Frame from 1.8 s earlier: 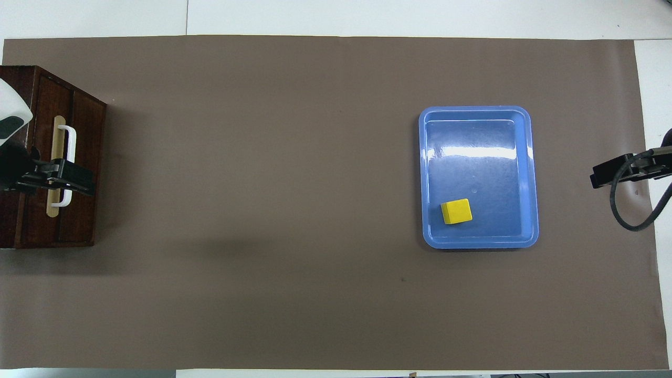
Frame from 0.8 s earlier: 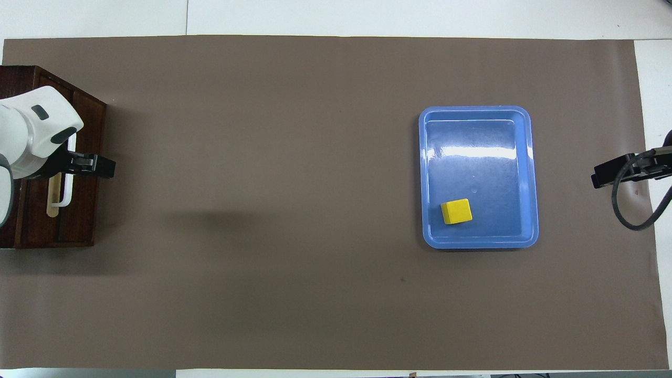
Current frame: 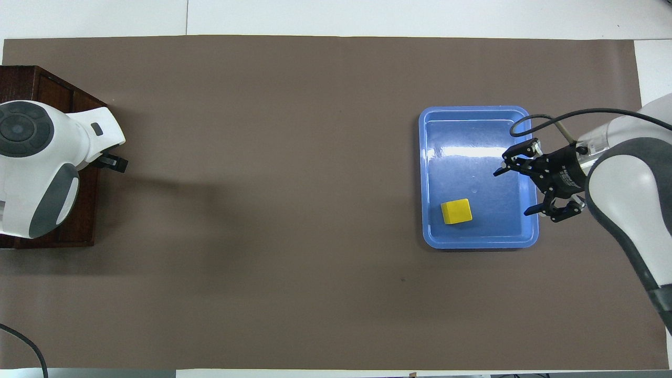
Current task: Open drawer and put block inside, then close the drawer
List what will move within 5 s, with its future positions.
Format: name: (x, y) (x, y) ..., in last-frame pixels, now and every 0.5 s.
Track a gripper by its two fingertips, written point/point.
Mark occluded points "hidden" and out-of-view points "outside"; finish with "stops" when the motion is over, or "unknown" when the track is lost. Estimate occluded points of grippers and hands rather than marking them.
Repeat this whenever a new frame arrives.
yellow block: (457, 211) (457, 211) (457, 211) (457, 211) (457, 211) (457, 211) (457, 212) (456, 215) (452, 191) (389, 171) (324, 174)
wooden drawer with white handle: (40, 163) (40, 163) (52, 163) (71, 163) (81, 163) stops
robot's left gripper: (112, 162)/(65, 148) (109, 162)/(62, 149) (145, 161)/(100, 150) (190, 167)/(147, 160) (190, 160)/(143, 160) (189, 159)/(137, 176) (212, 163)/(175, 205) (202, 158)/(183, 207) (209, 163)/(197, 211) (228, 158)/(227, 205) (272, 146)/(279, 191)
robot's right gripper: (528, 210)/(498, 174) (476, 219)/(463, 180) (468, 220)/(456, 184) (468, 222)/(454, 187) (475, 226)/(461, 191) (473, 232)/(458, 196) (471, 233)/(457, 199) (464, 225)/(456, 204) (465, 204)/(457, 182) (394, 177)/(387, 152) (325, 189)/(320, 162)

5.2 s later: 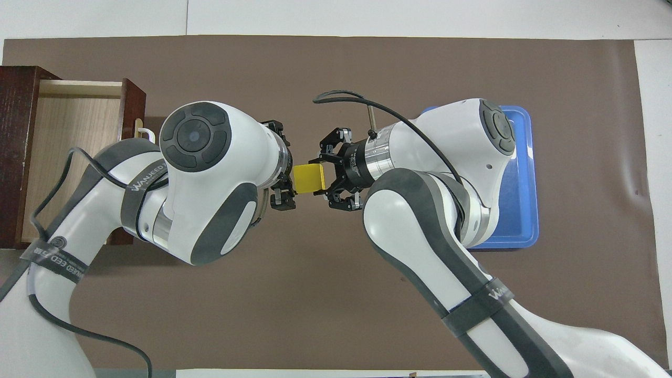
yellow block: (308, 178) (311, 176) (312, 176) (305, 174) (267, 165) (118, 142) (81, 167) (85, 183) (85, 183) (80, 183) hidden
wooden drawer with white handle: (81, 163) (81, 163) (81, 163) (81, 163) (81, 163) (81, 163) (81, 163) (81, 163) (81, 163) (76, 163) (47, 163)
robot's left gripper: (284, 145)/(292, 190) (298, 154)/(305, 198) (303, 165)/(306, 191) (303, 165)/(306, 191) (269, 153)/(274, 179) (92, 126)/(90, 155) (72, 152)/(68, 178) (74, 153)/(67, 192) (140, 144)/(135, 188) (126, 148)/(122, 191) (52, 148)/(41, 191)
robot's right gripper: (317, 191)/(313, 165) (319, 190)/(314, 163) (320, 190)/(316, 164) (321, 190)/(317, 159) (335, 187)/(330, 141) (432, 179)/(412, 136) (543, 182)/(500, 162) (641, 170)/(586, 175) (663, 184)/(605, 188) (666, 183)/(608, 186) (667, 173)/(609, 177)

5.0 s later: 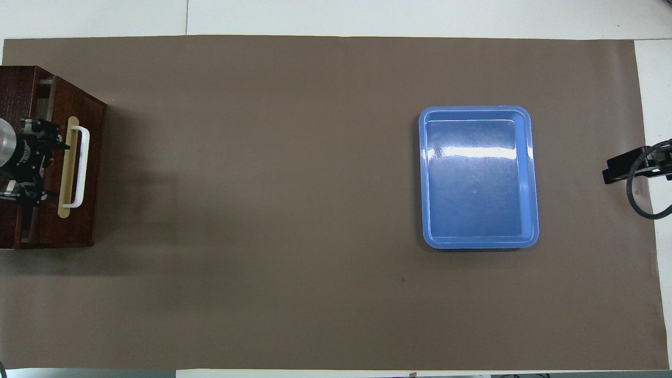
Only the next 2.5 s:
robot's left gripper: (55, 148)/(44, 191) (58, 148)/(44, 191) (81, 160)/(46, 201) (116, 187)/(64, 207) (115, 186)/(61, 197) (112, 187)/(58, 194)

